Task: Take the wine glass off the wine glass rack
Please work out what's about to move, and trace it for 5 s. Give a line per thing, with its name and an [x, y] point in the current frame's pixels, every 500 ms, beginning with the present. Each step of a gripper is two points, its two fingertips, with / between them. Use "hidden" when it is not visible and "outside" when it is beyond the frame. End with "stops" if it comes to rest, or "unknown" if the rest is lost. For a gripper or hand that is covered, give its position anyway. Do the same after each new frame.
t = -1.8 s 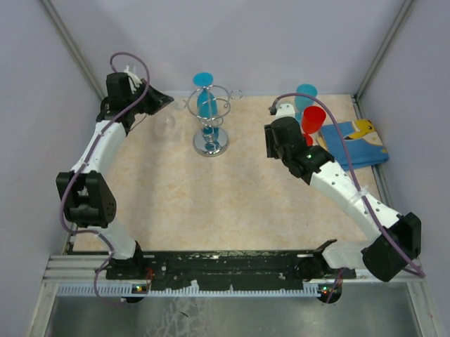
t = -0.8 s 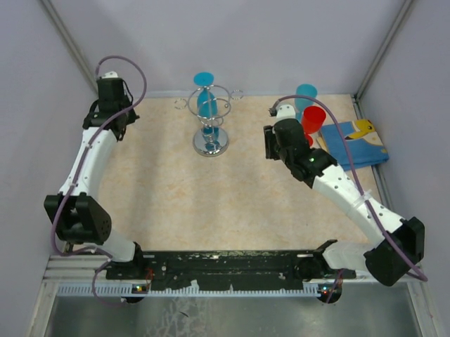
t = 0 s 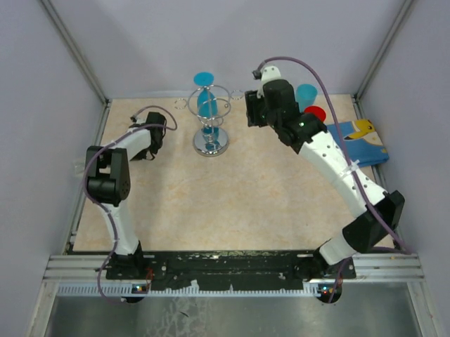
clear wine glass: [90, 166] [96, 163] [99, 159] [104, 154] [109, 153] [110, 151] [113, 151] stops
robot's left gripper: [121, 160]/[121, 160] [127, 164]/[127, 164] [129, 165]/[129, 165] [132, 166]/[132, 166] [134, 166]/[135, 166] [136, 165]/[140, 167] [139, 167]/[140, 168] [140, 167]/[140, 167] [137, 167]/[137, 167] [138, 167]/[138, 167] [142, 165]/[143, 166]
robot's right gripper: [248, 112]/[262, 109] [227, 90]/[244, 86] [227, 87]/[246, 83] [231, 87]/[249, 83] [231, 87]/[249, 83] [231, 87]/[249, 83] [231, 88]/[249, 85] [233, 90]/[251, 86] [237, 90]/[255, 86] stops

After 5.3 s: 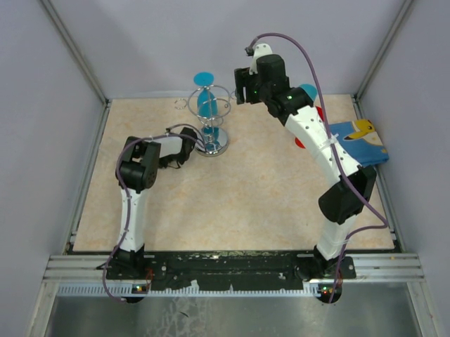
clear wine glass: [116, 151] [111, 152] [95, 156] [89, 156] stops
blue wine glass: [206, 98] [206, 98] [206, 98] [206, 98] [206, 98] [206, 98] [197, 102] [178, 114] [165, 124] [167, 122] [169, 122]
chrome wine glass rack: [210, 123] [210, 123] [210, 123] [210, 123] [210, 123] [210, 123] [205, 127] [193, 137] [184, 149] [183, 155] [184, 159]
robot's left gripper: [142, 163]/[145, 165] [147, 163]/[147, 163] [147, 163]/[147, 163] [148, 162]/[149, 162] [148, 158]/[156, 160] [151, 160]/[163, 161] [147, 166]/[160, 166] [142, 162]/[151, 160] [144, 158]/[152, 157] [145, 156]/[152, 155] [146, 163]/[153, 161]
robot's right gripper: [237, 92]/[256, 88] [238, 92]/[256, 88] [239, 92]/[257, 88] [238, 86]/[257, 83] [226, 68]/[244, 67] [220, 65]/[236, 66] [219, 64]/[231, 64] [222, 70]/[236, 70] [221, 69]/[235, 69] [182, 98]/[197, 94] [186, 116]/[200, 112]

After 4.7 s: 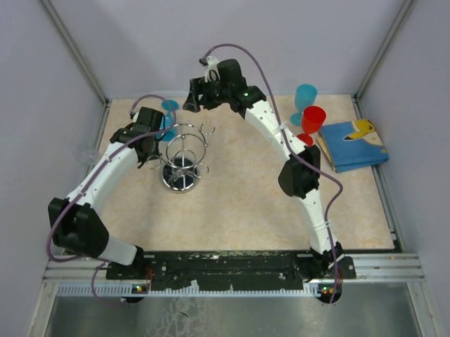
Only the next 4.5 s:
chrome wine glass rack: [182, 158] [186, 160] [186, 160] [186, 160] [186, 160] [186, 159] [207, 136] [213, 126] stops
robot's left gripper: [146, 158]/[153, 156] [146, 163]/[154, 161] [136, 163]/[150, 158] [135, 163]/[151, 156] [136, 162]/[152, 154] [136, 161]/[152, 154] [138, 160]/[154, 153] [140, 160]/[156, 153] [140, 157]/[156, 151] [140, 139]/[157, 132]
robot's right gripper: [184, 108]/[198, 103] [184, 115]/[199, 109] [196, 116]/[212, 110] [186, 124]/[201, 111] [175, 140]/[185, 127] [180, 133]/[181, 131] [204, 102]/[206, 101] [200, 103]/[222, 91] [212, 88]/[239, 79] [278, 99]/[305, 102]

